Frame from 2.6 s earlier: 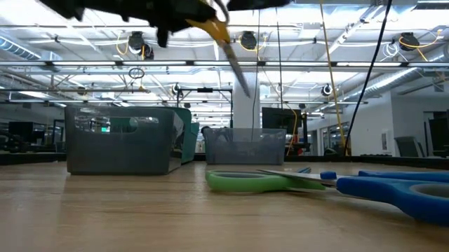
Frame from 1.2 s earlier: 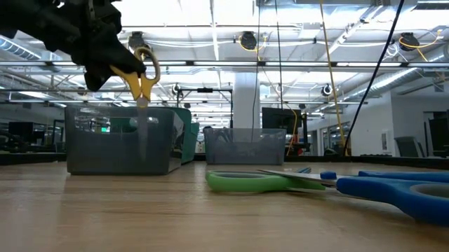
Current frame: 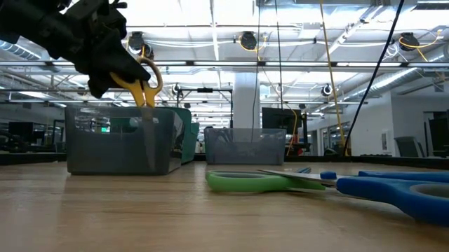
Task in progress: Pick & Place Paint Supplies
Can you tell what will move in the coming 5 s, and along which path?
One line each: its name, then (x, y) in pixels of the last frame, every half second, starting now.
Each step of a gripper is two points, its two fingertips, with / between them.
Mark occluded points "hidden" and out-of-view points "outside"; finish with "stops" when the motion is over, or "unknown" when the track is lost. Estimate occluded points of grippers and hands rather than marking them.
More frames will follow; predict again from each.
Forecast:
yellow-handled scissors: (143, 104) (144, 105) (145, 106) (146, 108) (148, 110) (141, 124) (130, 145) (128, 150) stops
robot's left gripper: (149, 85)/(150, 77) (151, 86)/(150, 76) (152, 84)/(150, 78) (154, 81)/(150, 82) (155, 80)/(148, 84) (156, 74)/(150, 83) (150, 47)/(147, 50) (145, 39)/(143, 26) (147, 49)/(145, 38) (150, 58)/(149, 50) (152, 54)/(150, 44)
robot's right gripper: outside outside outside outside outside outside outside outside outside/(289, 5) outside/(293, 29) outside/(242, 21)

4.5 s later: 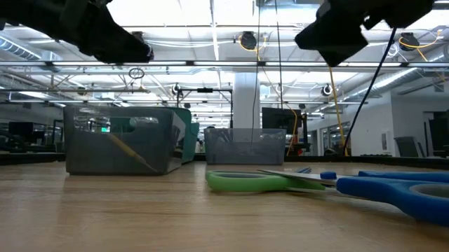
green-handled scissors: (268, 182) (268, 182) (268, 182) (268, 182) (268, 182) (268, 182) (267, 181) (263, 163) (248, 104) (241, 75) (237, 58)
blue-handled scissors: (386, 190) (386, 190) (386, 190) (386, 190) (386, 190) (380, 198) (373, 207) (370, 209) stops
long teal paintbrush: hidden hidden hidden hidden hidden hidden (379, 181) (381, 182) (367, 181) stops
blue paintbrush: hidden hidden hidden hidden hidden hidden (354, 176) (360, 176) (367, 176) stops
robot's left gripper: (151, 57)/(149, 49) (152, 54)/(150, 44) (152, 54)/(150, 44) (152, 54)/(151, 44) (152, 54)/(150, 44) (152, 54)/(150, 43) (152, 54)/(150, 43) (152, 54)/(150, 43) (152, 54)/(150, 43) (160, 42)/(159, 19) (190, 31)/(191, 2)
robot's right gripper: outside/(290, 29) outside/(239, 24) outside/(232, 31) outside/(223, 17) (195, 115)/(198, 119) (230, 165)/(229, 159) (240, 182)/(239, 174) (235, 175)/(235, 174) (217, 104)/(217, 103) (228, 37)/(229, 37) (222, 31)/(222, 31)

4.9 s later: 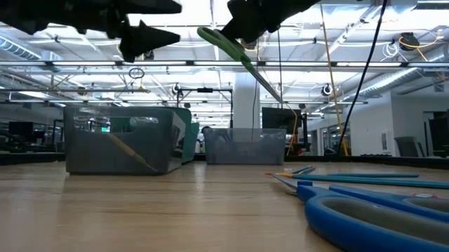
green-handled scissors: (237, 58) (236, 55) (228, 48) (211, 57) (166, 62) (136, 79) (134, 103) (137, 110) (136, 117) (137, 126) (135, 144)
robot's left gripper: (179, 34)/(179, 7) (210, 34)/(218, 6) (213, 42)/(221, 14) (218, 24)/(218, 22) (177, 11)/(177, 8) (137, 51)/(138, 48) (141, 76)/(142, 74) (144, 82)/(145, 79) (139, 96)/(143, 86) (140, 100)/(149, 86) (147, 93)/(157, 80)
robot's right gripper: (222, 31)/(222, 31) (219, 28)/(220, 28) (211, 15)/(211, 15) (205, 11)/(207, 11) outside stops

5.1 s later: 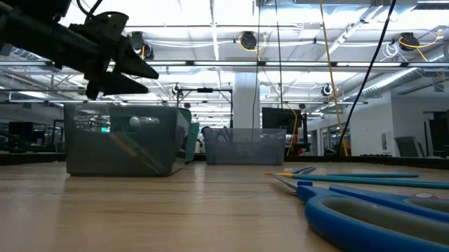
red-handled scissors: hidden hidden hidden hidden hidden hidden (322, 187) (311, 183) (311, 183) (307, 182) (298, 179)
blue-handled scissors: (370, 211) (370, 211) (370, 211) (370, 211) (370, 211) (298, 200) (220, 188) (214, 183) stops
long teal paintbrush: (365, 181) (365, 181) (365, 181) (365, 181) (365, 181) (365, 181) (365, 181) (365, 181) (365, 181) (369, 181) (380, 182)
blue paintbrush: (368, 176) (368, 176) (368, 176) (368, 176) (368, 176) (368, 176) (368, 176) (368, 176) (369, 176) (374, 175) (391, 175)
robot's left gripper: (149, 89)/(158, 75) (151, 44)/(147, 19) (146, 50)/(143, 27) (146, 52)/(145, 30) (146, 54)/(146, 33) (146, 56)/(146, 35) (145, 57)/(145, 37) stops
robot's right gripper: outside outside outside outside outside/(415, 114) outside (279, 167)/(279, 167) (256, 79)/(254, 81) (374, 153)/(327, 156) (349, 200)/(327, 193) (322, 191)/(310, 184)

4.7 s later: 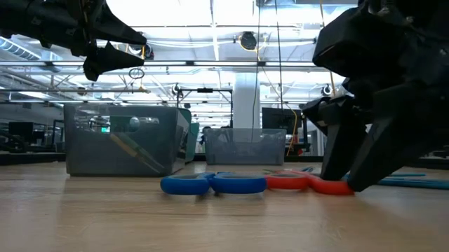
red-handled scissors: (306, 181) (295, 178) (290, 173) (283, 161) (259, 66) (253, 28) (247, 23) (245, 18) (248, 20) (248, 21) (239, 31)
long teal paintbrush: (370, 181) (384, 182) (391, 182) (396, 183) stops
blue paintbrush: (376, 175) (398, 175) (411, 176) (422, 176) stops
robot's left gripper: (145, 60)/(146, 39) (145, 60)/(146, 39) (145, 60)/(146, 39) (145, 60)/(146, 39) (147, 59)/(150, 38) (163, 30)/(161, 7) (196, 15)/outside outside outside outside outside
robot's right gripper: (356, 209)/(336, 202) (316, 190)/(305, 183) (307, 194)/(301, 191) (273, 165)/(272, 165) outside outside outside outside outside outside outside

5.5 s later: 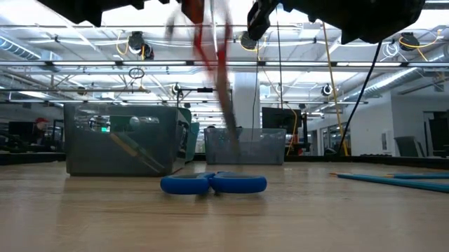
red-handled scissors: (217, 70) (60, 178) (58, 178) (56, 179) (56, 179) (60, 165) (76, 125) (99, 80) (113, 80) (121, 103) (132, 103)
blue-handled scissors: (214, 183) (213, 183) (213, 183) (213, 183) (213, 183) (236, 184) (272, 186) stops
robot's left gripper: outside outside outside outside outside outside outside (35, 42)/(31, 43) (78, 68)/(75, 69) (85, 85)/(82, 85) (97, 93)/(94, 93)

